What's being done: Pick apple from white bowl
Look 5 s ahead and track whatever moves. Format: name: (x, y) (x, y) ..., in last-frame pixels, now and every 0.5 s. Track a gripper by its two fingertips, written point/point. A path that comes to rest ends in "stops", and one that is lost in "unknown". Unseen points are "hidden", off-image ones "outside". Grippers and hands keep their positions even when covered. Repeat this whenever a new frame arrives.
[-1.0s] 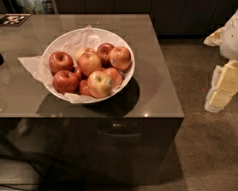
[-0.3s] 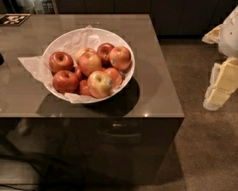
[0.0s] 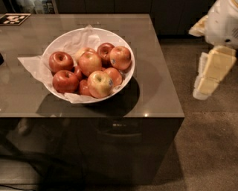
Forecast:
robot gripper: (200, 97)/(190, 33) (179, 82)/(164, 25) (165, 79)/(149, 24) (153, 75)/(137, 23) (131, 63)/(118, 18) (129, 66)/(119, 23) (127, 68)/(119, 30) (124, 69)/(118, 38) (122, 70)/(117, 46) (121, 67)/(118, 49) (121, 65)/(118, 46)

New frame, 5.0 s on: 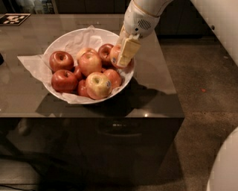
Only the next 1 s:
red apple with sticker: (121, 56) (119, 42) (114, 23)
robot gripper: (121, 65)/(118, 46) (120, 51)/(116, 31) (115, 34)/(111, 12)

